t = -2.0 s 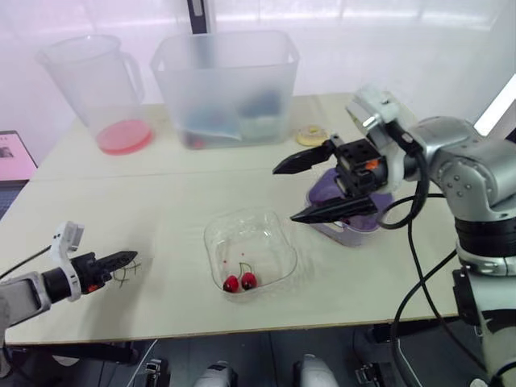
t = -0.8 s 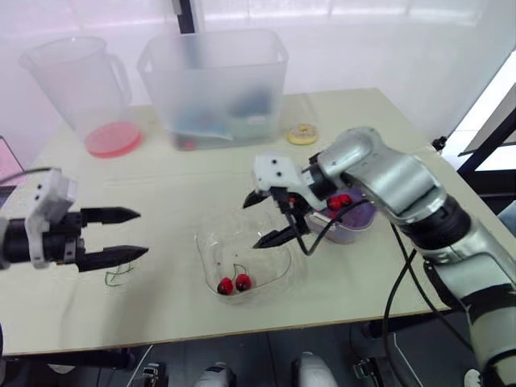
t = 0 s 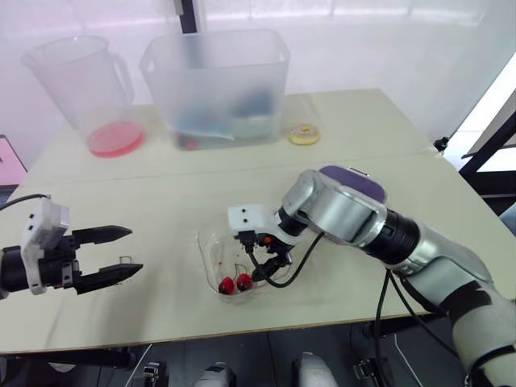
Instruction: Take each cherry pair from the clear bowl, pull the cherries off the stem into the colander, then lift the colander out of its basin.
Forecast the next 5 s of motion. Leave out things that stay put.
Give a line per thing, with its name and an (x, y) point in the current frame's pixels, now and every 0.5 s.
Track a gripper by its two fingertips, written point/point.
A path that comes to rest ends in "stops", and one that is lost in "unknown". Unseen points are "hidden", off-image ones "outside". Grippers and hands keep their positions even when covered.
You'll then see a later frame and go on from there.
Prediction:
red cherry: (227, 285) (227, 285) (229, 289) (234, 279) (236, 275) (237, 272) (243, 268) (236, 211) (225, 200) (214, 188) (209, 184)
red cherry: (244, 282) (244, 282) (243, 285) (246, 268) (248, 263) (250, 260) (257, 256) hidden hidden (233, 172) (229, 169)
green forked cherry stem: (240, 269) (239, 269) (235, 272) (233, 259) (235, 256) (239, 254) (244, 252) (239, 189) (231, 177) (223, 164) (217, 158)
left gripper: (133, 231)/(143, 265) (134, 229)/(145, 261) (139, 231)/(148, 262) (140, 231)/(150, 261) (144, 232)/(154, 262) (148, 232)/(158, 263) (150, 229)/(160, 260) (160, 167)/(172, 180) (191, 156)/(199, 163) (223, 144)/(227, 147) (225, 138)/(228, 140)
right gripper: (240, 250)/(252, 279) (236, 264)/(242, 286) (239, 277)/(245, 289) (243, 261)/(247, 272) (245, 256)/(249, 268) (247, 253)/(251, 267) (251, 251)/(255, 265) (249, 192)/(248, 208) (234, 180)/(235, 197) (219, 168)/(223, 185) (221, 159)/(225, 190)

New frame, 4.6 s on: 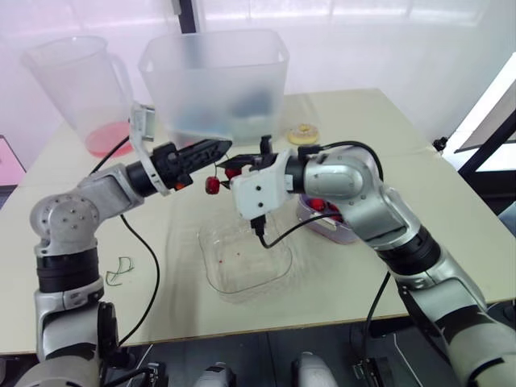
red cherry: (212, 185) (208, 183) (205, 181) (209, 186) (214, 191) (217, 193) (219, 193) (221, 192) (221, 192) (224, 193) (231, 191)
red cherry: (233, 172) (228, 168) (223, 165) (230, 171) (237, 177) (241, 181) (242, 182) (265, 188) (315, 193) (355, 199) (352, 215)
green forked cherry stem: (221, 162) (216, 157) (210, 152) (218, 158) (226, 163) (230, 166) (232, 167) (233, 167) (233, 167) (236, 168) (244, 165)
left gripper: (229, 142)/(232, 143) (224, 137)/(227, 139) (218, 133)/(221, 135) (229, 139)/(232, 141) (239, 144)/(242, 147) (245, 147)/(248, 150) (247, 148)/(251, 150) (248, 147)/(251, 150) (248, 147)/(251, 150) (250, 147)/(254, 150) (257, 143)/(261, 145)
right gripper: (216, 165)/(221, 183) (223, 158)/(227, 192) (229, 150)/(232, 202) (229, 160)/(229, 198) (229, 171)/(226, 193) (229, 177)/(226, 191) (230, 179)/(228, 191) (254, 186)/(252, 196) (306, 191)/(302, 201) (328, 180)/(322, 199) (276, 160)/(272, 192)

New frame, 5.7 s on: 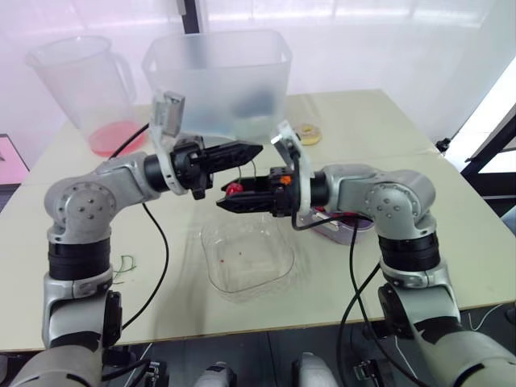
red cherry: (235, 192) (235, 191) (235, 191) (246, 206) (280, 215) (333, 205) hidden hidden hidden hidden hidden
green forked cherry stem: (246, 166) (246, 166) (245, 166) (245, 163) (226, 170) (185, 191) (160, 221) (139, 254) (133, 266) stops
left gripper: (260, 145)/(264, 148) (259, 145)/(263, 147) (259, 144)/(262, 147) (258, 138)/(262, 141) (238, 144)/(242, 147) (196, 168)/(199, 170) (167, 192)/(172, 195) (141, 217)/(149, 219) (132, 213)/(145, 233) (171, 188)/(173, 224) (186, 177)/(188, 215)
right gripper: (221, 189)/(216, 203) (221, 189)/(217, 201) (222, 189)/(218, 200) (233, 206)/(230, 216) (267, 210)/(262, 224) (319, 189)/(308, 211) (318, 187)/(313, 218) (305, 191)/(308, 229) (322, 193)/(322, 230) (412, 216)/(398, 245) (426, 225)/(410, 251)

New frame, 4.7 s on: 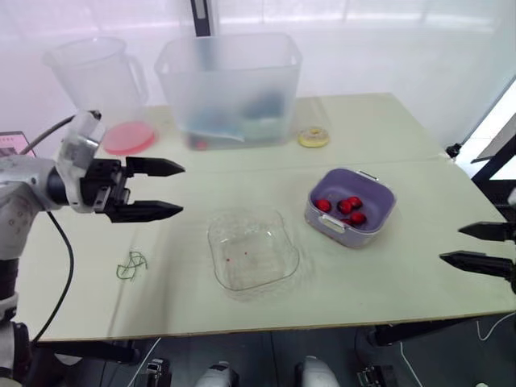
purple colander: (350, 207) (349, 207) (349, 207) (349, 202) (351, 195) (353, 188) (351, 177) (352, 168) (353, 175) (356, 175) (304, 167)
red cherry: (323, 206) (323, 205) (322, 204) (322, 201) (323, 196) (324, 191) (324, 180) (327, 172) (330, 175) (334, 176) (287, 176)
red cherry: (345, 206) (344, 205) (344, 204) hidden hidden hidden hidden (348, 173) (349, 179) (353, 180) hidden
red cherry: (354, 203) hidden hidden hidden hidden hidden hidden (356, 171) (356, 177) (361, 177) hidden
left gripper: (185, 170)/(184, 209) (186, 182)/(191, 220) (186, 193)/(197, 230) (189, 196)/(203, 233) (193, 193)/(207, 230) (197, 190)/(211, 227) (202, 189)/(216, 226) (207, 189)/(220, 225) (206, 185)/(218, 219) (200, 183)/(214, 214) (179, 198)/(199, 223)
right gripper: (458, 231)/(439, 256) (405, 221)/(390, 248) (352, 212)/(342, 239) (331, 207)/(324, 231) (333, 205)/(327, 223) (334, 202)/(330, 215) (336, 196)/(333, 206) (341, 192)/(338, 202) (340, 196)/(338, 205) (346, 197)/(343, 206) (302, 188)/(301, 197)

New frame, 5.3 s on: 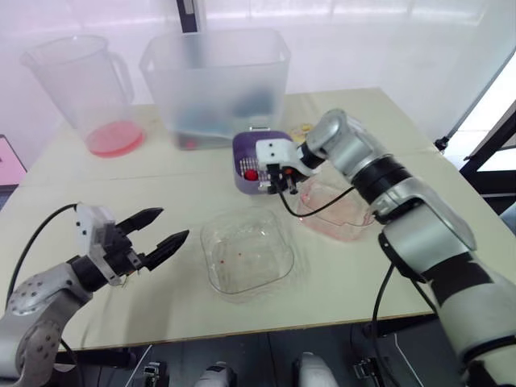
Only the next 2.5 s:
red cherry: hidden (278, 189) (284, 189) (284, 189) (287, 190) (296, 193)
green forked cherry stem: (127, 273) (124, 273) (131, 268) (132, 268) (135, 267) (145, 263)
purple colander: (264, 161) (260, 181) (264, 181) (264, 182) (267, 183) (277, 185)
red cherry: (251, 175) (248, 195) (252, 195) (252, 195) (255, 196) (264, 198)
red cherry: hidden (263, 185) (267, 185) (268, 185) (271, 186) (280, 189)
red cherry: hidden hidden (271, 176) (272, 176) (275, 177) (284, 181)
left gripper: (164, 209)/(189, 231) (158, 210)/(187, 232) (167, 189)/(190, 214) (145, 204)/(167, 227) (128, 217)/(149, 238) (129, 219)/(152, 240)
right gripper: (268, 182)/(268, 190) (264, 198)/(267, 208) (306, 113)/(308, 149) (383, 163)/(370, 193) (441, 204)/(416, 229) (427, 210)/(403, 234)

